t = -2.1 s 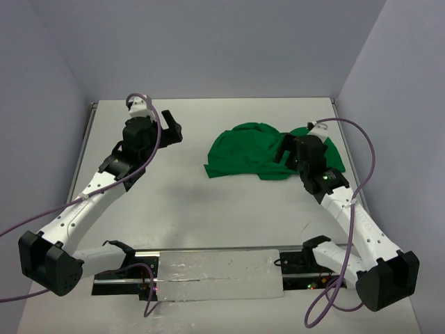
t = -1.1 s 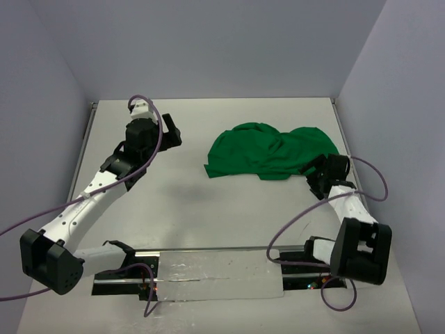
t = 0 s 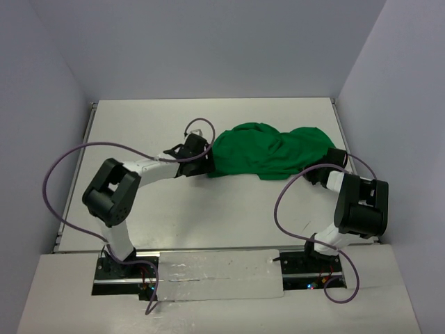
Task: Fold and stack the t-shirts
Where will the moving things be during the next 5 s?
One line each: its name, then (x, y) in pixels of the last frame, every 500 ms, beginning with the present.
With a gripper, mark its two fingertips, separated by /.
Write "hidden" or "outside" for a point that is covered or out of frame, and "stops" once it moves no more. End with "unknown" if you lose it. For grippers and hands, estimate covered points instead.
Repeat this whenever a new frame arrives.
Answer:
green t-shirt: (268, 151) (268, 151) (258, 146) (221, 127) (212, 148) (208, 163) (208, 163) (208, 163) (208, 162) (208, 160) (214, 157)
robot's left gripper: (198, 172)/(214, 168) (213, 166)/(217, 165) (207, 144)/(207, 144) (182, 26)/(182, 26) (263, 103)/(274, 100) (211, 118)/(227, 115) (192, 196)/(209, 191) (198, 201)/(214, 195) (205, 198)/(214, 193) (197, 192)/(197, 192) (183, 170)/(183, 170)
robot's right gripper: (300, 170)/(300, 170) (300, 169)/(300, 169) (290, 158)/(290, 158) (233, 151)/(242, 154) (256, 165)/(276, 169) (267, 158)/(287, 165) (260, 143)/(279, 148) (262, 146)/(283, 147) (258, 148)/(277, 144) (261, 149)/(268, 148) (266, 140)/(266, 140)

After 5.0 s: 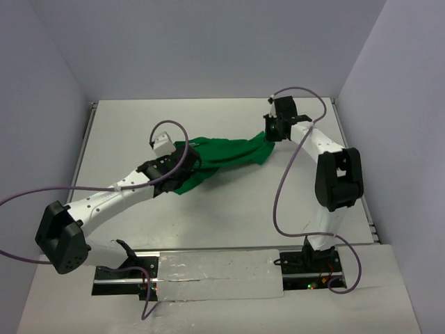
green t-shirt: (214, 157) (214, 116) (241, 130) (220, 142) (225, 80) (226, 127) (227, 153) stops
robot's left gripper: (183, 170)/(183, 170) (147, 81)/(147, 81) (127, 67)/(127, 67) (155, 74)/(155, 74) (144, 31)/(144, 31) (154, 120)/(160, 118) (143, 155)/(156, 144) (149, 189)/(161, 175) (154, 188)/(160, 173) (162, 175)/(162, 175) (162, 174)/(162, 174)
robot's right gripper: (266, 140)/(266, 140) (298, 72)/(298, 72) (343, 78)/(343, 78) (296, 69)/(296, 69) (307, 40)/(307, 40) (285, 123)/(285, 123) (284, 159)/(301, 165) (273, 177)/(291, 186) (270, 183)/(287, 193) (281, 197)/(290, 214) (275, 196)/(279, 214)

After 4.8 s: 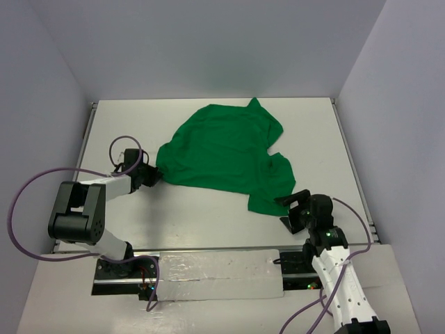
green t-shirt: (227, 154) (227, 154) (229, 145) (231, 142) (236, 167) (238, 189) (223, 196) (214, 173) (207, 160) (207, 164) (209, 171)
robot's left gripper: (162, 174)/(162, 174) (162, 175)/(162, 175) (161, 173)/(161, 173) (144, 96)/(144, 96) (94, 77)/(94, 77) (106, 96)/(106, 96) (154, 130)/(154, 130) (146, 118)/(146, 118) (133, 112)/(133, 112) (134, 119)/(134, 119) (137, 136)/(137, 136)
robot's right gripper: (275, 200)/(281, 218) (277, 192)/(280, 206) (280, 196)/(280, 196) (317, 119)/(317, 119) (416, 106)/(416, 106) (382, 99)/(382, 99) (291, 118)/(291, 118) (266, 87)/(266, 87) (255, 85)/(255, 85) (262, 112)/(262, 112) (263, 135)/(263, 135)

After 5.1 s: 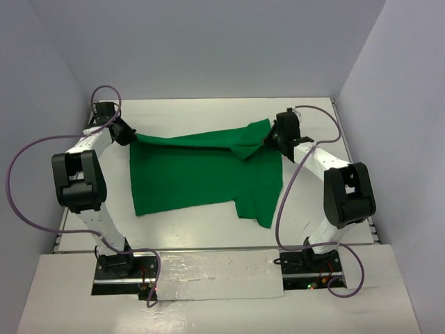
robot's left gripper: (136, 137)/(136, 137) (127, 155)/(140, 140) (119, 141)/(132, 127) (124, 152)/(133, 142) (129, 148)/(129, 148) (126, 140)/(126, 140) (123, 142)/(131, 132) (135, 141)/(141, 136) (137, 152)/(142, 147) (140, 152)/(142, 150) (142, 151)/(142, 151)
robot's right gripper: (263, 140)/(263, 140) (257, 154)/(272, 162) (264, 119)/(281, 127) (257, 124)/(272, 131) (262, 132)/(262, 132) (271, 127)/(271, 127) (265, 123)/(279, 135) (271, 110)/(287, 123) (271, 116)/(286, 129) (270, 118)/(286, 131) (270, 120)/(285, 133)

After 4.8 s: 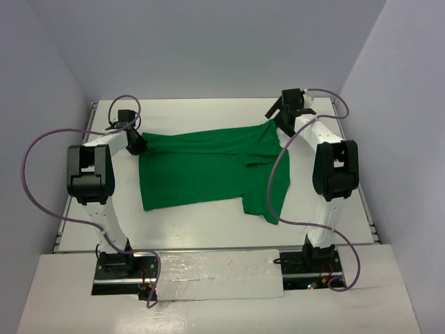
robot's left gripper: (143, 151)/(144, 151) (138, 146)/(138, 146) (136, 153)/(136, 153) (134, 170)/(138, 166) (133, 155)/(141, 146) (149, 162)/(156, 155) stops
robot's right gripper: (270, 118)/(285, 131) (269, 123)/(285, 136) (269, 127)/(285, 140) (270, 130)/(285, 142) (266, 129)/(280, 140) (268, 145)/(282, 154) (251, 151)/(259, 156) (245, 158)/(253, 164) (245, 160)/(253, 169) (248, 160)/(249, 161) (245, 163)/(245, 163)

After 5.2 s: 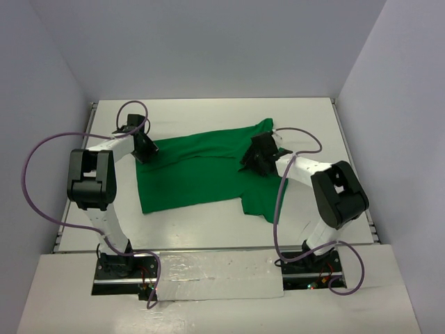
green t-shirt: (216, 170) (216, 170) (216, 170) (217, 170) (216, 167) (214, 154) stops
robot's left gripper: (149, 161)/(156, 154) (144, 157)/(152, 151) (140, 157)/(151, 147) (139, 160)/(143, 156) (142, 151)/(142, 151) (143, 138)/(143, 137) (118, 134)/(130, 119) (126, 195)/(137, 180) (137, 188)/(142, 178) (141, 183)/(141, 183) (140, 185)/(140, 185)
robot's right gripper: (242, 162)/(253, 169) (272, 138)/(285, 147) (263, 129)/(280, 135) (262, 132)/(271, 136) (268, 134)/(268, 135) (268, 125)/(272, 128) (278, 106)/(296, 118) (277, 173)/(294, 184) (271, 200)/(286, 211) (260, 203)/(267, 209) (272, 202)/(272, 202)

